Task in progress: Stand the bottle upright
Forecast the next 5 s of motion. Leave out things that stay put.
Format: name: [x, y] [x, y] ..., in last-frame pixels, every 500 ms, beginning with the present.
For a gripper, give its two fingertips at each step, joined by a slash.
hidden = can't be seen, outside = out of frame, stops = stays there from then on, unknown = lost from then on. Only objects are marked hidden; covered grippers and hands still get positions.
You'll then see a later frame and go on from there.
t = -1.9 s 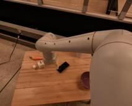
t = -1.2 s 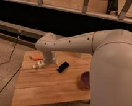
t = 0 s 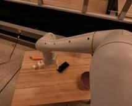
robot's right gripper: [46, 70]/[59, 68] [46, 70]/[59, 68] [46, 70]/[59, 68] [46, 68]/[59, 67] [43, 64]/[55, 64] [42, 61]/[53, 60] [42, 59]/[52, 57] [42, 58]/[52, 56] [42, 57]/[51, 55] [40, 57]/[50, 55] [42, 57]/[51, 57]

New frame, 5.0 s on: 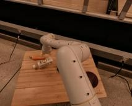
clear plastic bottle with white label: [43, 63] [43, 64] [43, 66] [42, 68] [42, 69] [41, 69] [41, 69] [40, 70] stops
robot's right gripper: [42, 57]/[51, 57] [41, 59]/[51, 60] [40, 63]/[50, 65] [39, 66]/[49, 69] [38, 68]/[49, 72] [38, 67]/[47, 73] [38, 66]/[46, 72] [36, 65]/[45, 72] [35, 65]/[44, 71] [38, 66]/[48, 69] [34, 65]/[45, 65]

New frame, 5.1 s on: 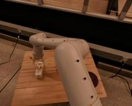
robot's right gripper: [34, 65]/[45, 64] [36, 62]/[46, 61] [35, 61]/[46, 59] [35, 61]/[46, 60] [35, 61]/[46, 60] [34, 61]/[45, 60] [35, 61]/[46, 61] [35, 64]/[46, 63] [34, 66]/[45, 64] [34, 67]/[45, 65] [38, 67]/[43, 66]

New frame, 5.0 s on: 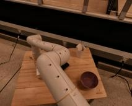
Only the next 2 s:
clear plastic bottle with white label: [39, 69] [39, 68] [39, 67] [40, 65] [40, 64]
robot's right gripper: [38, 67]/[43, 66] [40, 65]/[41, 65] [40, 62]/[40, 62] [39, 61]/[40, 61] [40, 59]/[41, 59]

